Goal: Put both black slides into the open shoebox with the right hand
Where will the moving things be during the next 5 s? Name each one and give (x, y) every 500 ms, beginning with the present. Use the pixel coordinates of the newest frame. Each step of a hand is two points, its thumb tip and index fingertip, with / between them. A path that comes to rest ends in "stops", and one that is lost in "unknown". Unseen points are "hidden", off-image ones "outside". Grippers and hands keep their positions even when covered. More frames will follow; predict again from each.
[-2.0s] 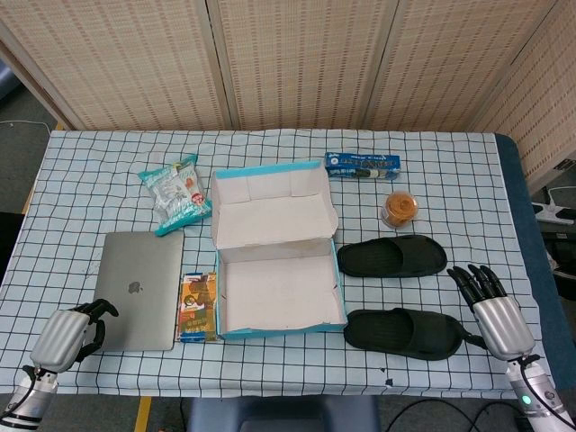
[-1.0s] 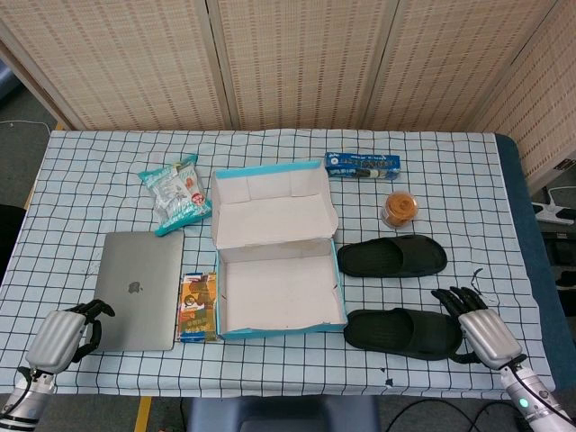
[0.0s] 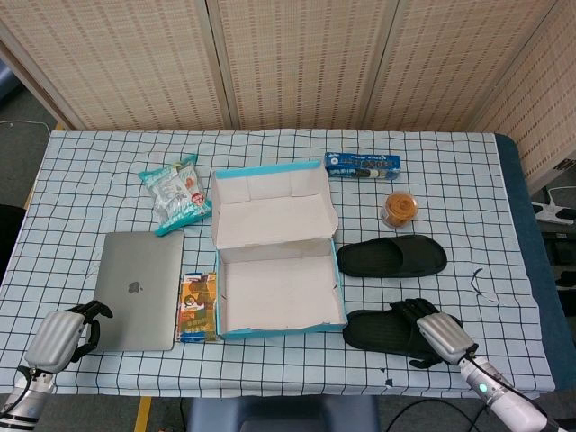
black slide sandal: (403, 333) (404, 332) (410, 324) (408, 311) (346, 307) (292, 301) (298, 300) (292, 299) (295, 297) stops
right robot hand: (410, 363)/(391, 304) (403, 356)/(386, 303) (406, 347)/(397, 303) (404, 337)/(399, 287) (346, 335)/(333, 283) (294, 327)/(279, 279) (299, 324)/(285, 279) (294, 322)/(277, 274) (310, 315)/(283, 256) (347, 293)/(325, 229) (402, 285)/(391, 228)

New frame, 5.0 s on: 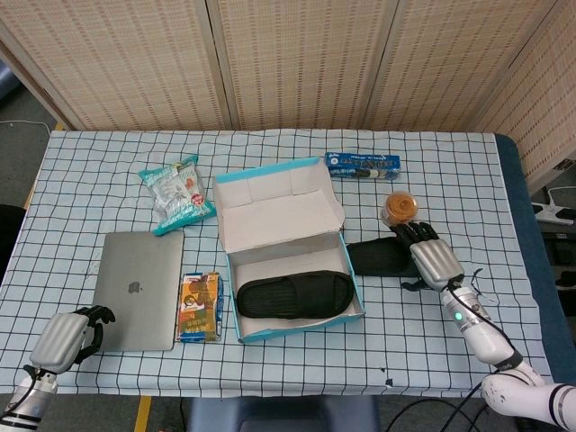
black slide sandal: (295, 294) (295, 294) (295, 294) (295, 294) (295, 294) (295, 294) (297, 296) (305, 305) (307, 309) (313, 313) (314, 314)
black slide sandal: (399, 257) (399, 257) (401, 258) (408, 252) (392, 234) (303, 249) (285, 259) (294, 265) (298, 270) (305, 271) (306, 272)
open turquoise shoebox: (285, 250) (285, 250) (285, 250) (285, 250) (285, 250) (285, 250) (286, 251) (291, 253) (293, 255) (300, 255) (302, 256)
right robot hand: (402, 285)/(391, 228) (405, 286)/(395, 234) (408, 282)/(399, 237) (415, 274)/(407, 235) (397, 266)/(391, 226) (315, 279)/(300, 244) (294, 285)/(280, 253) (304, 290)/(290, 259) (308, 291)/(295, 261) (316, 290)/(302, 260) (321, 291)/(303, 251)

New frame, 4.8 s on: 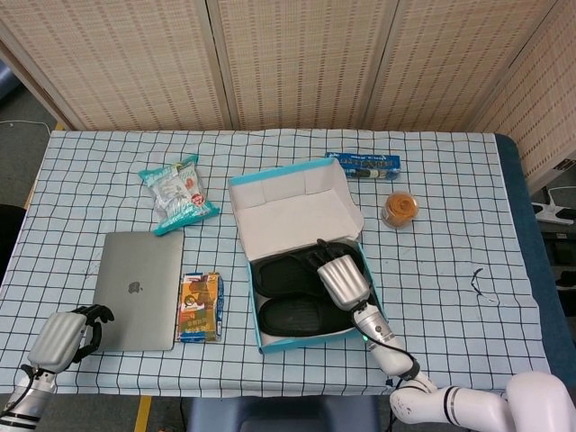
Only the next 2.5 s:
right robot hand: (320, 289)/(305, 258) (322, 295)/(301, 239) (296, 293)/(285, 262) (286, 300)/(273, 275) (279, 305)/(264, 286) (281, 302)/(266, 284)

